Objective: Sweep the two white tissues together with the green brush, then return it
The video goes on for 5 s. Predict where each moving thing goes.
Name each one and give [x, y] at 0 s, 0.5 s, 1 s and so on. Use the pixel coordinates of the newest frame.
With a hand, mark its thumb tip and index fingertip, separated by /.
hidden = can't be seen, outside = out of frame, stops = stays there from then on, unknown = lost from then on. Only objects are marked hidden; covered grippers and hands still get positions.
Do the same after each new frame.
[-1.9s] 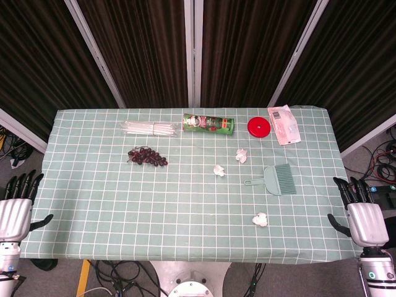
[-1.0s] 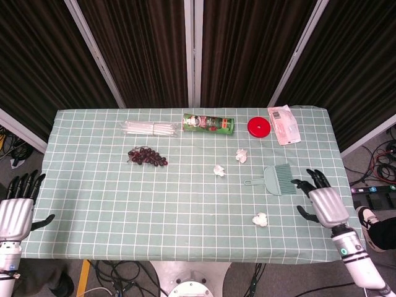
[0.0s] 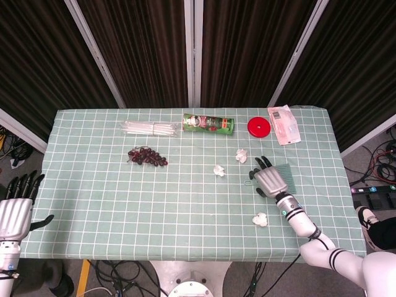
green hand brush: [275, 180] [275, 180] [274, 179] [251, 178] [225, 168] [212, 176] [214, 189] [227, 170] [230, 165] [228, 168] [227, 169]
crumpled white tissue: [219, 170] [219, 170] [219, 170] [219, 170] hidden hidden hidden [210, 195] stops
right robot hand: [257, 189]/[251, 178] [256, 187]/[250, 177] [254, 186]/[249, 178] [237, 185]/[231, 176] [212, 174]/[206, 166] [200, 182]/[193, 176] [205, 199]/[197, 193] [217, 178]/[210, 170] [218, 170]/[212, 162] [217, 174]/[211, 167] [217, 175]/[210, 168]

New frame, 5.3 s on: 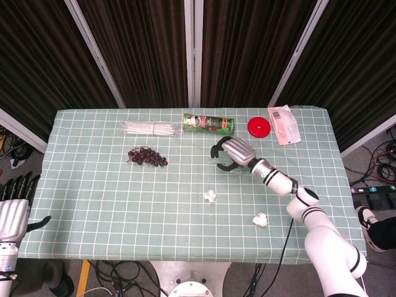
green hand brush: [231, 161] [219, 178] [227, 186] [262, 202] [274, 215] [255, 209] [231, 194] [223, 185] [256, 180] [288, 181] [288, 186]
crumpled white tissue: [260, 219] [260, 219] [260, 219] [260, 219] [260, 219] hidden hidden hidden [217, 199] stops
left robot hand: [50, 217]/[39, 176] [49, 218]/[39, 177] [50, 217]/[39, 176] [57, 212]/[49, 171] [59, 212]/[51, 172] [57, 214]/[48, 173] [56, 214]/[46, 174] [55, 214]/[45, 174] [57, 213]/[47, 173] [59, 214]/[50, 174] [62, 217]/[54, 176]
right robot hand: [218, 165]/[212, 157] [208, 182]/[202, 174] [218, 193]/[212, 184] [251, 206]/[248, 195] [263, 214]/[263, 204] [244, 207]/[245, 197] [220, 193]/[220, 182] [213, 186]/[212, 175] [243, 181]/[242, 170] [276, 181]/[271, 165] [296, 191]/[291, 164]

